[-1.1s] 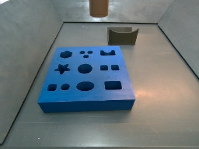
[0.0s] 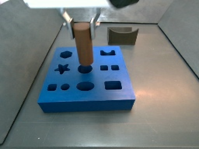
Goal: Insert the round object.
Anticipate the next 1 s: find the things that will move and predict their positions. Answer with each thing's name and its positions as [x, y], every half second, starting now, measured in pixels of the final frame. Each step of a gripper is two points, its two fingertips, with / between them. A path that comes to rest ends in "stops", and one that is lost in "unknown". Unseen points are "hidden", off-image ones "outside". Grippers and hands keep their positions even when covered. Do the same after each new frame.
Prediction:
brown cylinder: [84, 44] [83, 55] [82, 63]
robot gripper: [73, 39]/[93, 39] [73, 51]/[91, 52] [73, 60]/[90, 62]

